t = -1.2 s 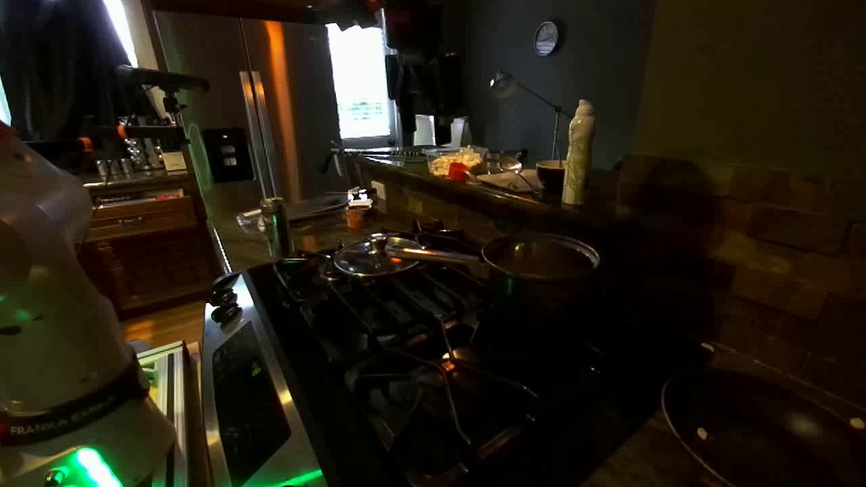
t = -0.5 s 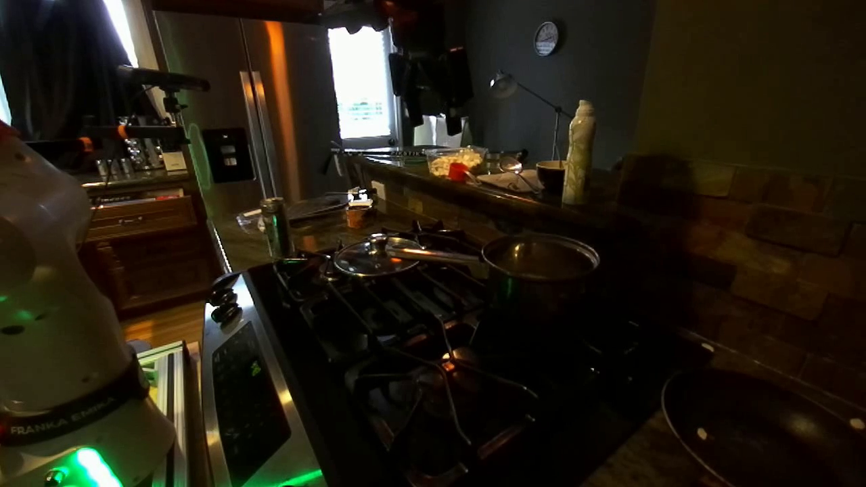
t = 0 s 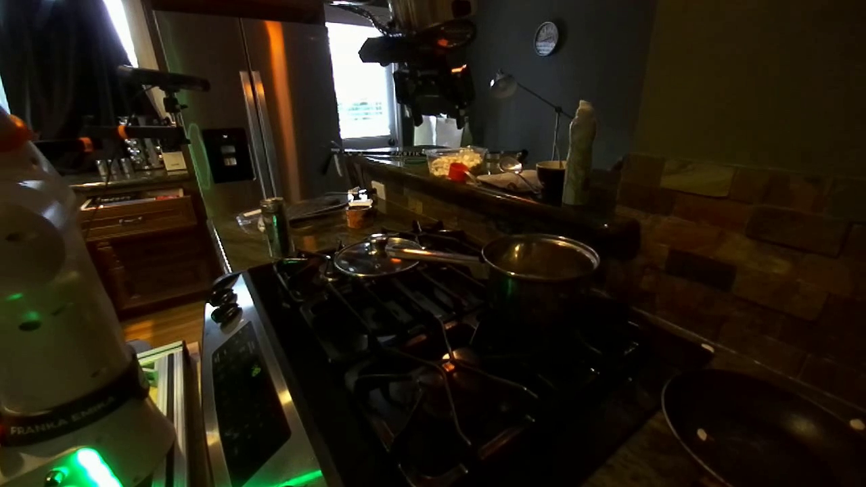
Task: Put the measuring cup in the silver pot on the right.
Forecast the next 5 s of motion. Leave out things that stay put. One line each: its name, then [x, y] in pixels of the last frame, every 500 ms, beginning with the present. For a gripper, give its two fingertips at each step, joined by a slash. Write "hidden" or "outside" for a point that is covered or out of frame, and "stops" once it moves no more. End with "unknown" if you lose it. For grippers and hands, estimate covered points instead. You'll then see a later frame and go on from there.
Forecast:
red measuring cup: [457, 172] [457, 172] [457, 172] [457, 172] [457, 172] [457, 172] [457, 172] [457, 169] [440, 149] [439, 159] [442, 173]
gripper: [461, 127]/[422, 125] [472, 127]/[434, 126] [469, 128]/[432, 128] [455, 148]/[423, 151] [459, 159]/[430, 163] [460, 165]/[435, 168] [454, 172]/[442, 174] [451, 171]/[449, 172] [435, 151]/[433, 151] [423, 144]/[421, 144] [435, 177]/[433, 176]

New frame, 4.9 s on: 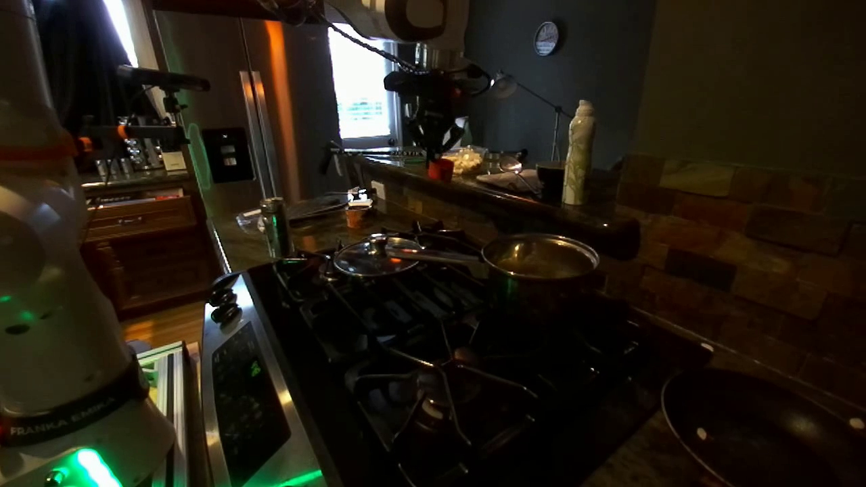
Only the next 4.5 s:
red measuring cup: [440, 169] [451, 183] [513, 206] [543, 229] [543, 254] [542, 263] stops
gripper: [433, 169]/[431, 169] [442, 183]/[440, 183] [509, 206]/[506, 207] [536, 234]/[533, 234] [536, 258]/[533, 258] [535, 266]/[532, 266] [545, 266]/[527, 265] [564, 197]/[521, 203] [510, 122]/[468, 133] [453, 134]/[415, 138]

